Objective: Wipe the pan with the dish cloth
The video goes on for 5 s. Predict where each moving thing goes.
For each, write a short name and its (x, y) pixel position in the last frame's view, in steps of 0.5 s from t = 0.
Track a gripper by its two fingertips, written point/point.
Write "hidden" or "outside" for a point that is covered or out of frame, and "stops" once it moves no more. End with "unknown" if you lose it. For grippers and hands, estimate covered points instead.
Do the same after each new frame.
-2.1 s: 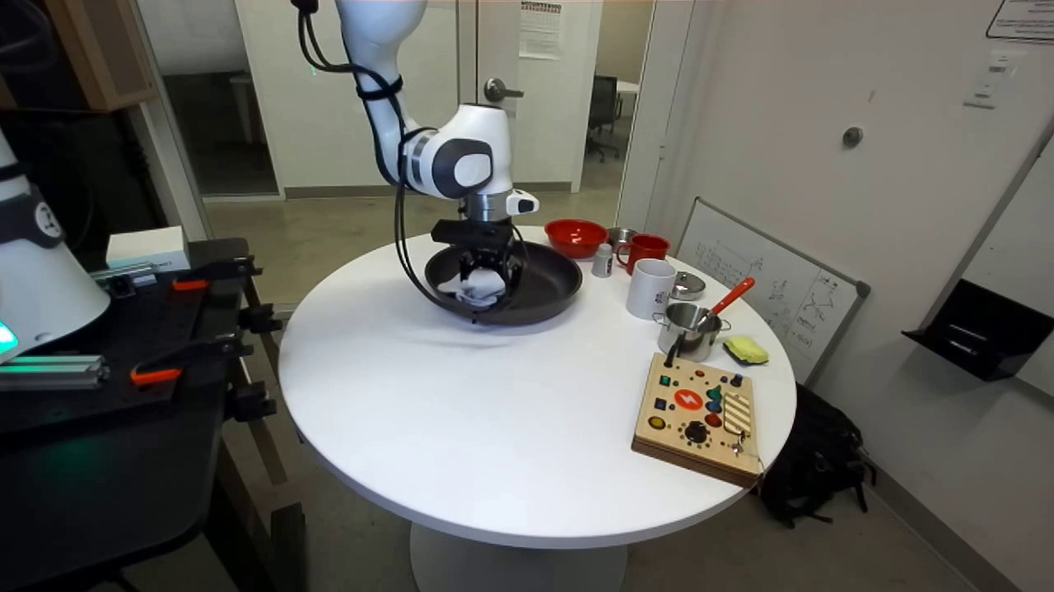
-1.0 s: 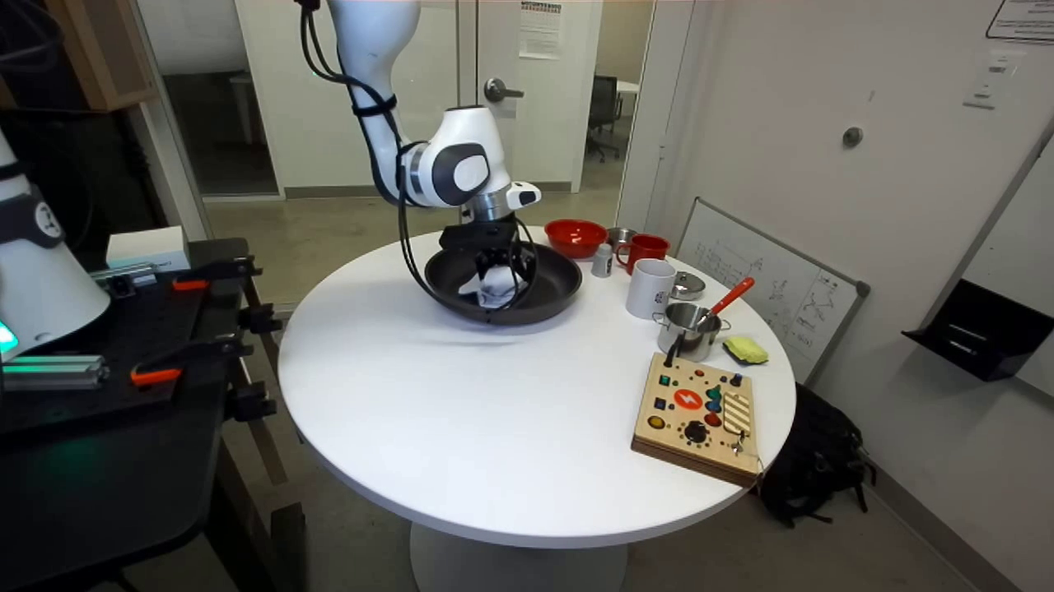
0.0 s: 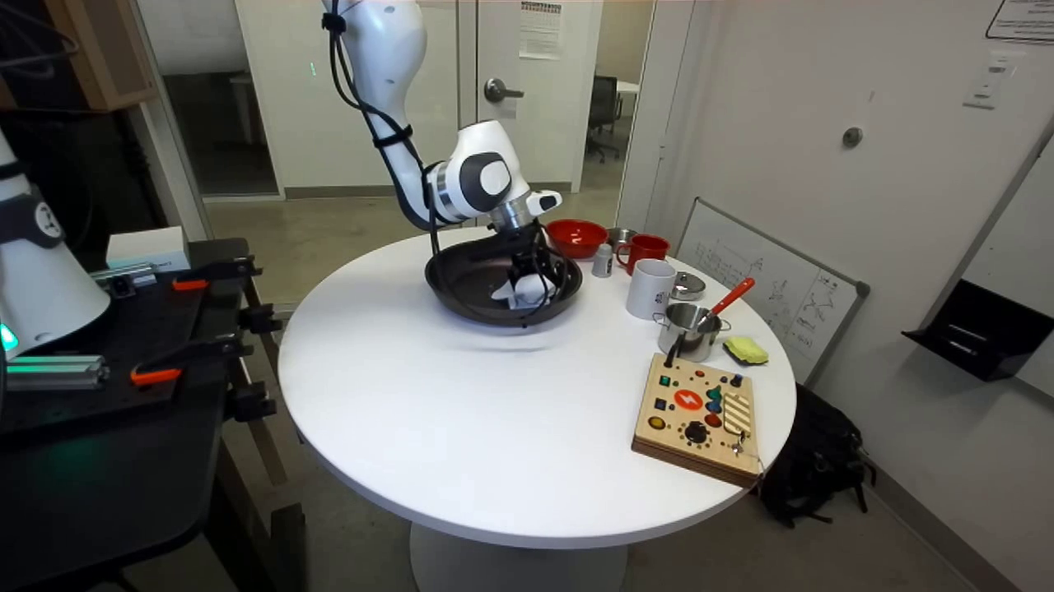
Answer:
white dish cloth: (525, 291) (518, 294) (495, 295) (467, 287) (459, 281) (451, 275) (446, 271) (463, 273) (485, 279) (504, 286) (505, 291)
gripper: (552, 303)/(551, 303) (546, 312)/(546, 312) (512, 317)/(512, 317) (473, 300)/(473, 300) (449, 286)/(449, 286) (464, 280)/(464, 280) (460, 280)/(460, 280) (477, 280)/(476, 280) (504, 289)/(504, 289) (525, 293)/(525, 293) (538, 304)/(538, 304)

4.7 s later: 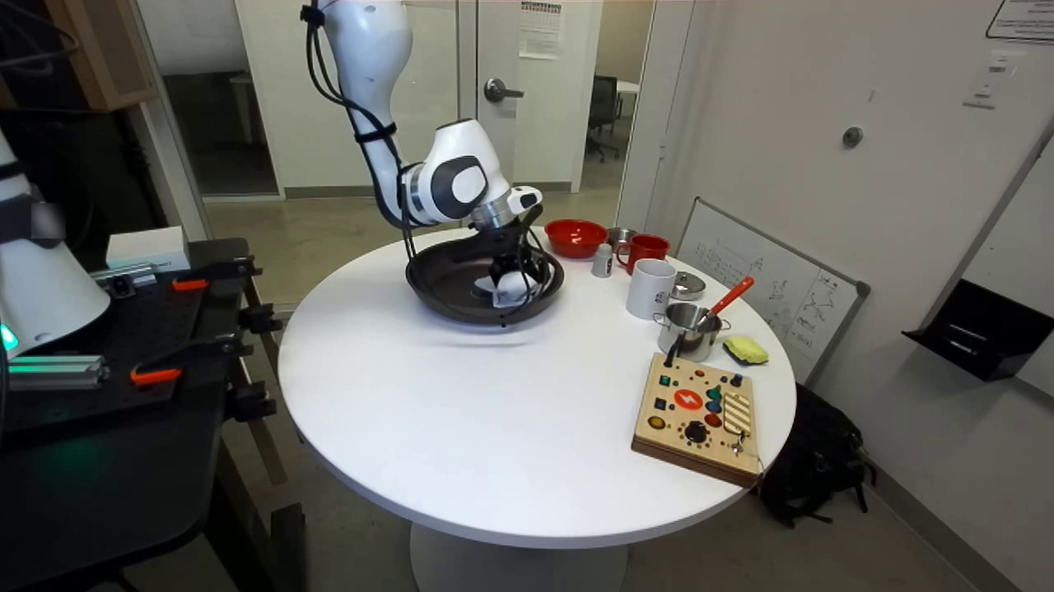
white dish cloth: (512, 289) (499, 293) (486, 297) (466, 293) (441, 286) (427, 282) (428, 280) (431, 278) (434, 275) (447, 269) (457, 262)
gripper: (533, 297)/(533, 297) (537, 310)/(537, 310) (505, 322)/(504, 322) (473, 320)/(473, 320) (448, 309)/(448, 309) (431, 296)/(431, 296) (436, 292)/(436, 292) (456, 290)/(456, 290) (446, 282)/(446, 282) (463, 274)/(463, 274) (473, 264)/(473, 264)

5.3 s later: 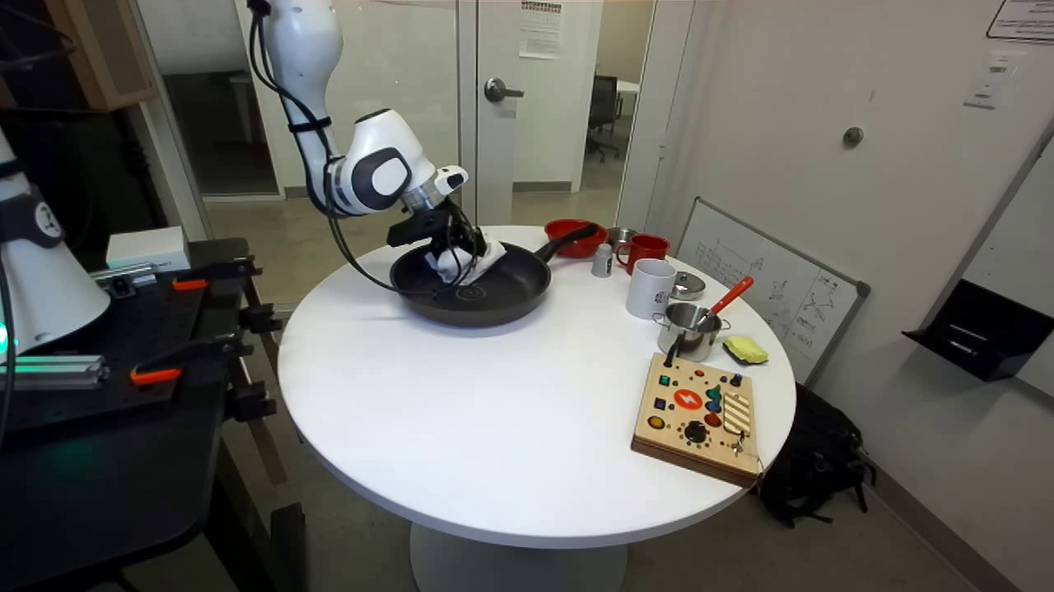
white dish cloth: (464, 261) (460, 263) (455, 266) (448, 268) (446, 268) (447, 267) (455, 266) (473, 265) (496, 263) stops
gripper: (474, 268)/(474, 268) (470, 275)/(470, 275) (464, 282)/(463, 282) (456, 284)/(456, 284) (452, 285)/(452, 285) (451, 285)/(451, 285) (456, 282)/(456, 282) (483, 280)/(483, 280) (507, 277)/(507, 277) (517, 278)/(517, 278) (520, 280)/(519, 279)

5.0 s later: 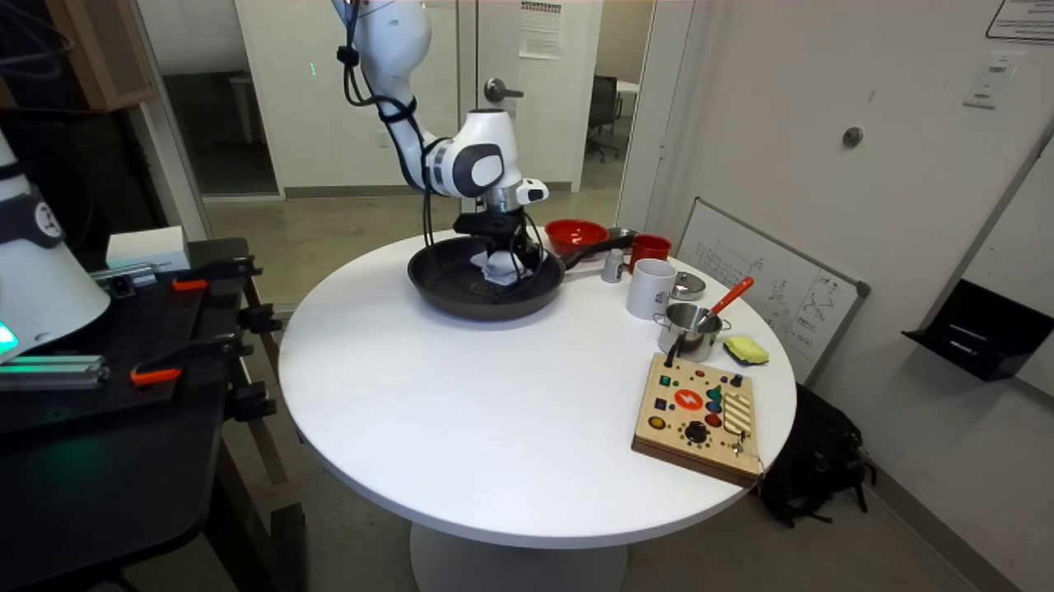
white dish cloth: (504, 265) (512, 267) (516, 271) (522, 277) (524, 280) (511, 281) stops
gripper: (520, 280)/(519, 279) (532, 280)/(532, 280) (535, 281)/(535, 281) (544, 289)/(544, 289) (546, 297)/(546, 297) (531, 300)/(531, 300) (516, 299)/(516, 299) (513, 297)/(513, 297) (518, 292)/(518, 292) (515, 289)/(515, 289) (521, 277)/(521, 277)

